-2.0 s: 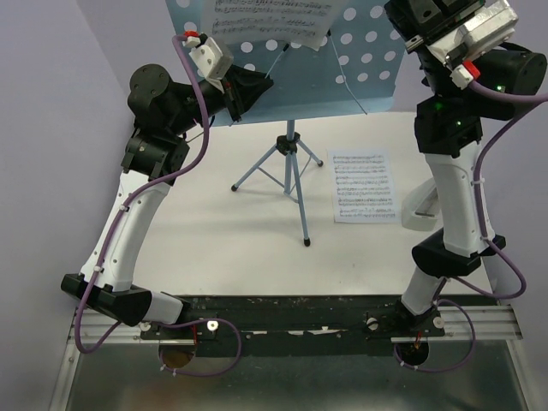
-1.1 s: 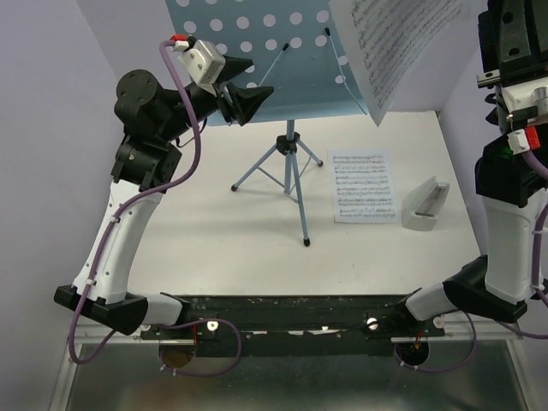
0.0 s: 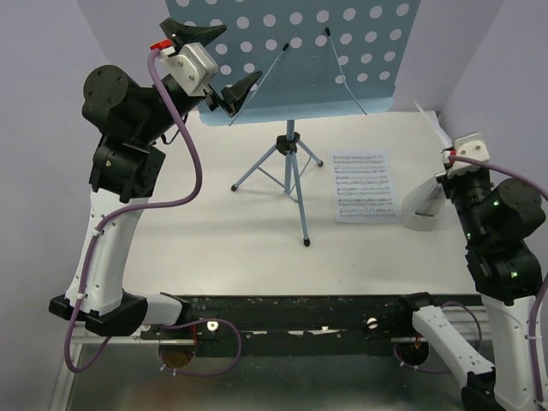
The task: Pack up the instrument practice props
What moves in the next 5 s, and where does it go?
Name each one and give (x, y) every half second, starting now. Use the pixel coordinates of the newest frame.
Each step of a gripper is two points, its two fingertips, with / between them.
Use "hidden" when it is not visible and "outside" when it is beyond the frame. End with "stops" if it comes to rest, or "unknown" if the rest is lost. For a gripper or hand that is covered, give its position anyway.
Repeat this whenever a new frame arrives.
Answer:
sheet music page: (437, 130) (388, 211) (354, 218) (349, 199) (351, 192) (353, 185) (364, 187) (369, 189) (370, 190) (367, 193) (367, 193)
robot's left gripper: (224, 26)/(259, 68) (223, 30)/(257, 70) (221, 29)/(256, 70) (221, 31)/(255, 71) (219, 34)/(252, 75) (214, 39)/(247, 81) (215, 40)/(247, 82) (215, 42)/(246, 84) (213, 44)/(244, 87) (221, 93)/(245, 136) (244, 154)/(252, 192)
robot's right gripper: (451, 151)/(451, 151) (395, 201)/(395, 201) (373, 180)/(373, 180) (362, 164)/(362, 164) (357, 137)/(357, 137) (358, 147)/(358, 147) (366, 150)/(366, 150) (374, 150)/(374, 150) (373, 152)/(382, 150) (371, 149)/(391, 144) (368, 156)/(388, 148)

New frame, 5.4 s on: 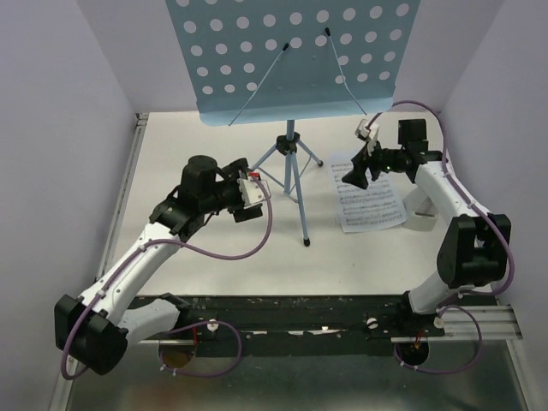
light blue music stand: (292, 98) (289, 98) (287, 97) (277, 102) (265, 108) (266, 108) (267, 109) (268, 109) (264, 110) (266, 110) (269, 110)
robot's left gripper: (252, 172)/(262, 203) (245, 162)/(265, 183) (235, 146)/(256, 163) (225, 144)/(246, 161) (194, 157)/(214, 178) (240, 156)/(242, 174) (254, 158)/(252, 173) (253, 159)/(253, 159) (252, 161)/(252, 161) (254, 159)/(254, 159) (250, 163)/(256, 166)
robot's right gripper: (343, 179)/(351, 162) (302, 154)/(307, 132) (296, 158)/(298, 143) (291, 174)/(291, 161) (290, 191)/(292, 176) (291, 192)/(293, 177) (293, 195)/(295, 179) (293, 195)/(295, 179) (293, 197)/(295, 182) (294, 198)/(296, 183) (294, 202)/(296, 188)

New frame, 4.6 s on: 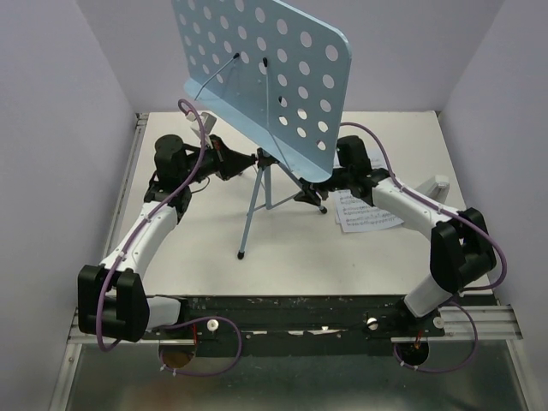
robot's left gripper: (254, 159)/(254, 159) (245, 166)/(252, 172) (248, 164)/(255, 167) (256, 162)/(259, 164) (261, 161)/(261, 161) (259, 158)/(262, 159) (255, 150)/(258, 149) (256, 150)/(260, 150) (252, 157)/(257, 155) (239, 189)/(246, 186) (238, 165)/(246, 180)
robot's right gripper: (294, 199)/(296, 185) (294, 202)/(296, 188) (297, 205)/(299, 191) (300, 208)/(302, 193) stops

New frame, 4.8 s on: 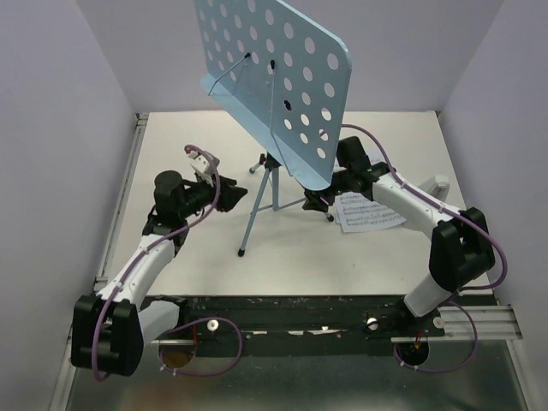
light blue music stand: (277, 110) (277, 110) (277, 110) (277, 110) (278, 111) (286, 116) stops
robot's left gripper: (237, 181)/(247, 189) (248, 149)/(251, 160) (262, 157)/(262, 165) (266, 160)/(266, 162) (265, 162)/(266, 165) (267, 165)/(268, 167) (258, 164)/(264, 167) (257, 160)/(264, 164) (250, 159)/(260, 159) (248, 173)/(260, 176) (254, 163)/(263, 170)

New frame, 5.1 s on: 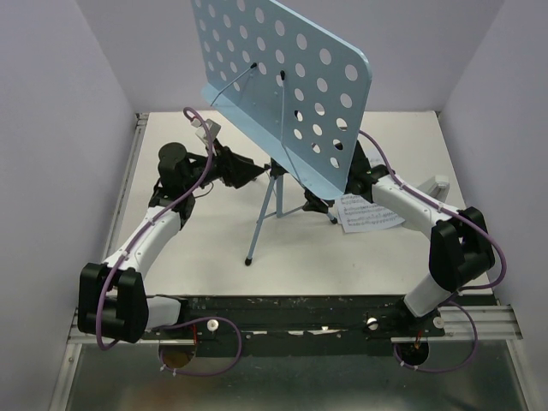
robot's left gripper: (254, 161)/(263, 168) (254, 157)/(264, 164) (254, 155)/(264, 160) (255, 154)/(265, 161) (256, 154)/(265, 162) (251, 151)/(263, 153) (247, 168)/(260, 170) (254, 167)/(264, 174) (255, 161)/(265, 168) (255, 153)/(266, 159) (250, 161)/(264, 164)

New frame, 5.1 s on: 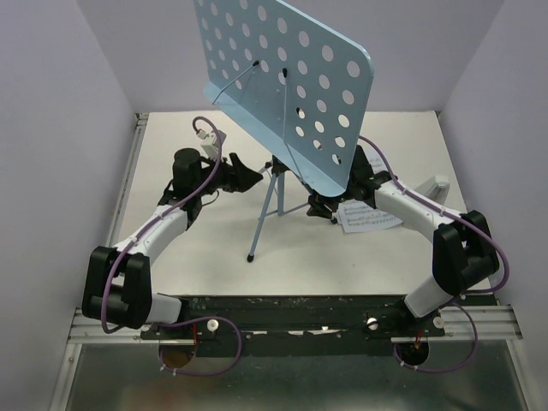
robot's left gripper: (249, 173)/(262, 175) (254, 170)/(265, 177) (255, 160)/(266, 167) (254, 153)/(265, 159) (252, 154)/(264, 158) (249, 156)/(263, 159) (245, 163)/(259, 164) (247, 162)/(261, 167) (251, 155)/(263, 161) (249, 153)/(262, 156) (252, 158)/(263, 165)

